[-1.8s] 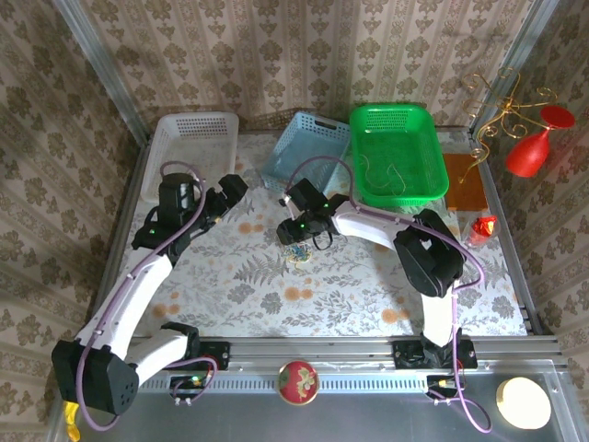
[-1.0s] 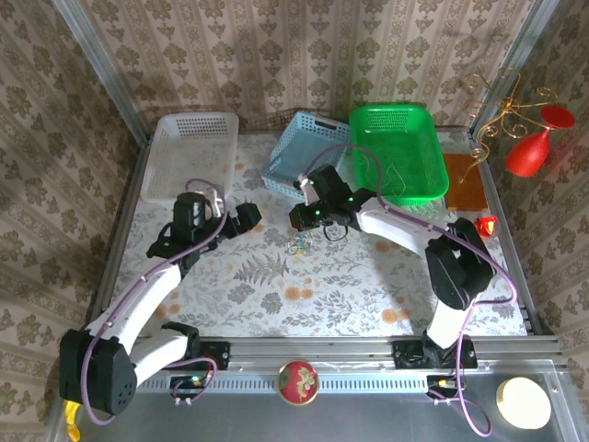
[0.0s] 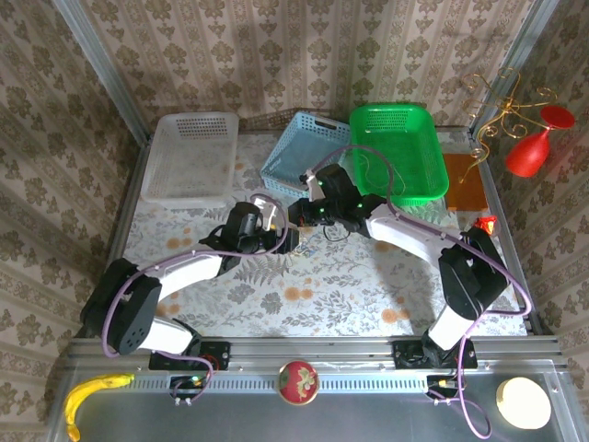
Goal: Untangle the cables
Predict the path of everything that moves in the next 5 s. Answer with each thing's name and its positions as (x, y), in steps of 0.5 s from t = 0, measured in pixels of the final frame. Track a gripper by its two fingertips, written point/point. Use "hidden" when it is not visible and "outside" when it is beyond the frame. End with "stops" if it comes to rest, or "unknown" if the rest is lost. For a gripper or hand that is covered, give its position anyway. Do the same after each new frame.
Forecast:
blue cable: (301, 244) (293, 233) (295, 210) (300, 193) (311, 172) (319, 161) (325, 153) (315, 169) (303, 178) (290, 180) (298, 174)
yellow cable: (295, 250) (292, 246) (291, 246) (291, 245) (293, 241) (296, 234) (300, 230) (310, 235) (311, 239) (302, 242) (296, 248)
yellow cable: (298, 250) (294, 246) (294, 246) (294, 245) (295, 240) (299, 234) (303, 229) (313, 234) (314, 238) (305, 242) (300, 248)
white cable: (298, 248) (294, 243) (294, 244) (294, 243) (295, 237) (299, 230) (303, 224) (314, 231) (315, 236) (304, 239) (300, 247)
white cable: (300, 248) (295, 243) (296, 244) (295, 243) (296, 237) (300, 230) (304, 224) (316, 231) (317, 236) (305, 239) (301, 247)
blue cable: (305, 251) (293, 246) (293, 246) (293, 245) (294, 239) (299, 230) (304, 223) (314, 230) (314, 235) (302, 240) (300, 249)
robot's left gripper: (275, 227)/(297, 234) (287, 231)/(295, 233) (286, 238)/(294, 240) (286, 238)/(294, 241) (286, 241)/(294, 243) (286, 244)/(294, 246) (284, 242)/(297, 245) (279, 234)/(299, 241) (289, 228)/(308, 236) (298, 230)/(304, 233) (293, 246)/(297, 248)
robot's right gripper: (288, 216)/(288, 216) (287, 204)/(287, 204) (297, 156)/(297, 156) (306, 133)/(307, 133) (327, 91)/(327, 91) (355, 52)/(356, 53) (352, 64)/(352, 65) (322, 93)/(323, 93) (290, 102)/(291, 102) (277, 103)/(277, 103) (330, 25)/(330, 25)

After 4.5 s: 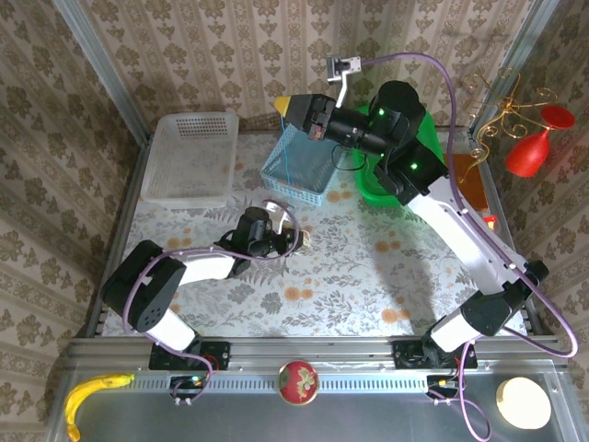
blue cable: (290, 180) (298, 174) (306, 169) (315, 168) (307, 176) (287, 195) (289, 208) (284, 206) (231, 169) (201, 156) (194, 171)
yellow cable: (302, 242) (296, 248) (291, 254) (287, 258) stops
yellow cable: (305, 242) (300, 248) (295, 253) (292, 257) stops
white cable: (304, 239) (300, 247) (297, 254) (294, 260) stops
white cable: (305, 239) (301, 247) (298, 255) (295, 261) stops
blue cable: (302, 240) (300, 249) (298, 258) (297, 264) stops
robot's left gripper: (298, 231)/(304, 234) (292, 246)/(297, 248) (286, 238)/(302, 243) (259, 224)/(283, 235) (248, 185)/(275, 201) (263, 158)/(283, 175) (277, 157)/(291, 172) (282, 159)/(282, 159) (218, 100)/(218, 100) (162, 78)/(163, 78) (178, 129)/(192, 126)
robot's right gripper: (277, 101)/(278, 101) (334, 22)/(334, 22) (328, 55)/(328, 55) (318, 88)/(318, 88) (308, 99)/(309, 99) (287, 129)/(288, 129) (269, 146)/(269, 146) (267, 146)/(269, 146) (299, 140)/(307, 142) (314, 185)/(326, 186) (319, 206)/(333, 208)

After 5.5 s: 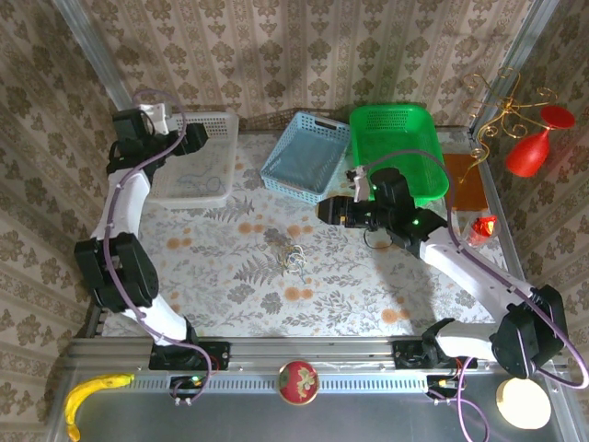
yellow cable: (287, 258) (287, 258) (287, 258) (287, 258) (287, 258) (287, 258) (287, 258) (287, 258) (286, 259) (283, 244) (281, 232)
yellow cable: (292, 257) (292, 257) (292, 257) (292, 257) (292, 257) (292, 257) (292, 257) (292, 257) (292, 258) (288, 245) (285, 235)
white cable: (294, 260) (294, 260) (294, 260) (294, 260) (294, 260) (294, 260) (294, 260) (295, 261) (295, 263) (286, 253) (280, 246)
white cable: (295, 261) (295, 261) (295, 261) (295, 261) (295, 261) (295, 261) (295, 261) (296, 262) (296, 264) (287, 254) (282, 246)
blue cable: (297, 264) (297, 264) (297, 264) (297, 264) (297, 264) (297, 264) (297, 264) (297, 264) (298, 266) (288, 256) (281, 249)
robot's left gripper: (179, 135)/(205, 130) (231, 184)/(258, 183) (224, 222)/(251, 214) (209, 217)/(233, 204) (211, 216)/(235, 202) (211, 213)/(234, 199) (210, 212)/(233, 199) (208, 212)/(230, 198) (208, 212)/(230, 198) (210, 216)/(232, 202) (233, 232)/(256, 225)
robot's right gripper: (316, 210)/(330, 211) (305, 239)/(319, 237) (289, 243)/(302, 237) (280, 235)/(294, 224) (265, 203)/(281, 193) (269, 235)/(283, 223) (271, 252)/(282, 237) (270, 254)/(281, 238) (271, 245)/(273, 241) (269, 232)/(269, 231) (283, 205)/(284, 205)

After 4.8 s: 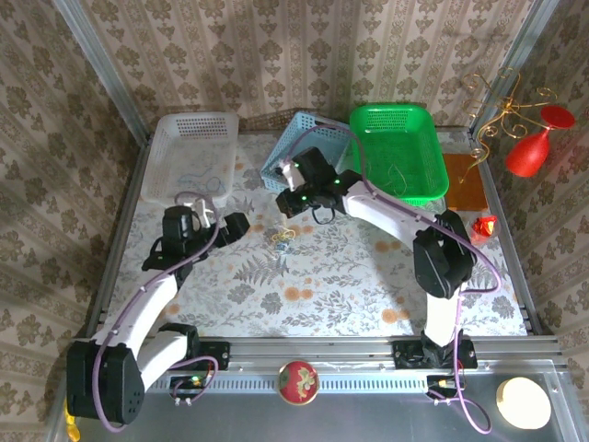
yellow cable: (281, 234) (281, 229) (281, 223) (285, 198) (292, 151) (302, 152) (318, 169) stops
robot's left gripper: (225, 229)/(247, 219) (254, 232)/(277, 232) (281, 223)/(297, 226) (283, 228)/(290, 229) (277, 238)/(289, 240) (267, 218)/(291, 222) (258, 214)/(283, 213) (243, 215)/(268, 208) (240, 222)/(265, 213) (250, 229)/(265, 222) (263, 221)/(275, 217)
robot's right gripper: (279, 205)/(279, 205) (281, 206)/(282, 206) (280, 201)/(281, 201) (283, 178)/(284, 178) (303, 114)/(303, 114) (308, 120)/(309, 120) (302, 137)/(314, 139) (289, 161)/(301, 161) (296, 220)/(309, 218) (294, 218)/(306, 217) (296, 222)/(309, 221)

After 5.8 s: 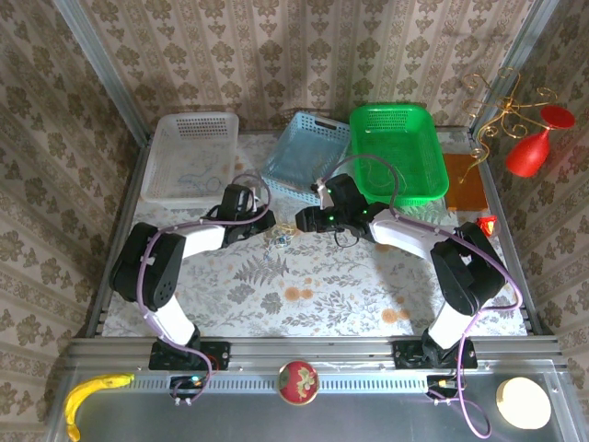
yellow cable: (285, 229) (291, 227) (290, 217) (297, 188) (296, 171) (294, 154) (308, 172) stops
robot's left gripper: (274, 219)/(274, 218) (284, 207)/(284, 207) (287, 202)/(287, 202) (285, 179)/(285, 179) (271, 159)/(271, 159) (280, 143)/(281, 143) (289, 145)/(303, 146) (272, 144)/(300, 147) (247, 212)/(274, 209) (220, 232)/(245, 221) (206, 233)/(229, 218)
robot's right gripper: (297, 222)/(309, 220) (292, 220)/(304, 218) (286, 221)/(297, 219) (292, 227)/(295, 226) (294, 234)/(303, 234) (316, 196)/(330, 198) (333, 189)/(348, 191) (324, 204)/(339, 205) (298, 226)/(310, 224) (272, 250)/(280, 246) (264, 247)/(271, 243)

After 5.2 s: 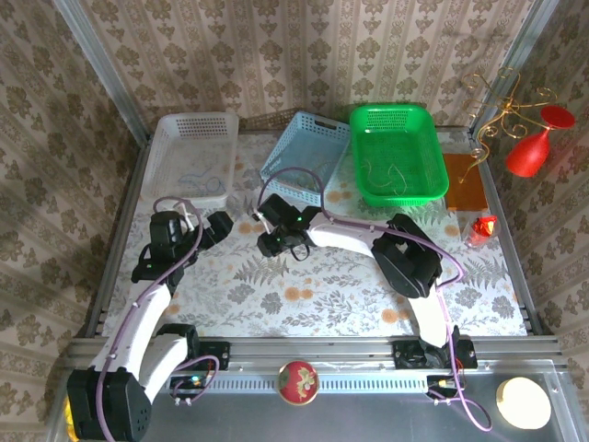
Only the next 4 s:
white cable: (281, 240) (281, 242) (280, 243) (279, 241) (282, 237) (289, 232) (293, 222) (295, 207) (299, 192)
white cable: (284, 239) (284, 241) (283, 243) (280, 246) (282, 249) (290, 249) (295, 245) (300, 238) (295, 234)
blue cable: (279, 245) (279, 246) (278, 247) (275, 250) (276, 250) (282, 250) (290, 247) (299, 242) (293, 237)
robot's left gripper: (205, 233)/(228, 218) (206, 233)/(228, 218) (207, 232)/(229, 218) (215, 231)/(236, 219) (241, 234)/(265, 234) (263, 227)/(284, 232) (278, 212)/(297, 219) (296, 206)/(300, 208) (294, 199)/(294, 199)
robot's right gripper: (265, 247)/(272, 243) (265, 250)/(272, 246) (268, 247)/(268, 247) (266, 216)/(267, 215) (275, 206)/(275, 206) (281, 201)/(282, 201) (291, 193)/(291, 193) (293, 184)/(294, 185) (312, 178)/(312, 178)

